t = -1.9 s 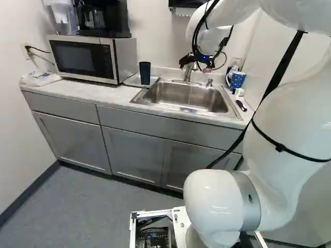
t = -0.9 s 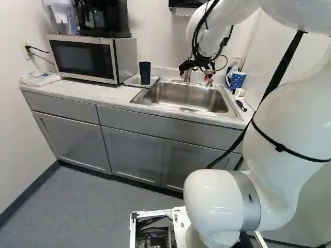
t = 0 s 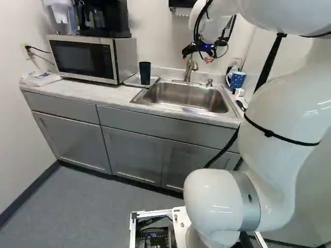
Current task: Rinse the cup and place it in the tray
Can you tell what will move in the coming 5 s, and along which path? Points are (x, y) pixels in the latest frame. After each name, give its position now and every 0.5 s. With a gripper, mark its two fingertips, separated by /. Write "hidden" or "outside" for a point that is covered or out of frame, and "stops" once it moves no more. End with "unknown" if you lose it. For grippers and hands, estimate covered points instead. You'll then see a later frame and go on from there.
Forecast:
black gripper with orange tips: (185, 60)/(207, 63) (182, 52)/(204, 55) (177, 46)/(200, 50) (175, 45)/(197, 48) (173, 45)/(195, 48) (172, 47)/(195, 51) (172, 49)/(194, 52) (172, 50)/(194, 54) (172, 52)/(195, 55) (176, 54)/(199, 58) (180, 62)/(204, 64)

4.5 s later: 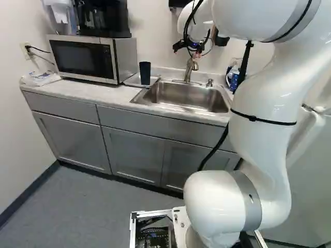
black gripper with orange tips: (175, 54)/(199, 57) (180, 61)/(204, 64) (184, 69)/(209, 70) (188, 77)/(214, 76) stops

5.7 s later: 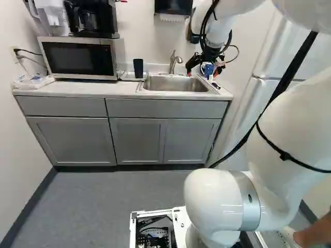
black gripper with orange tips: (189, 77)/(214, 76) (189, 77)/(214, 76) (189, 77)/(214, 76) (189, 77)/(214, 76) (188, 78)/(213, 78) (186, 79)/(210, 81) (183, 83)/(208, 85) (178, 88)/(204, 91) (174, 95)/(200, 98) (171, 102)/(198, 105) (170, 108)/(197, 112)

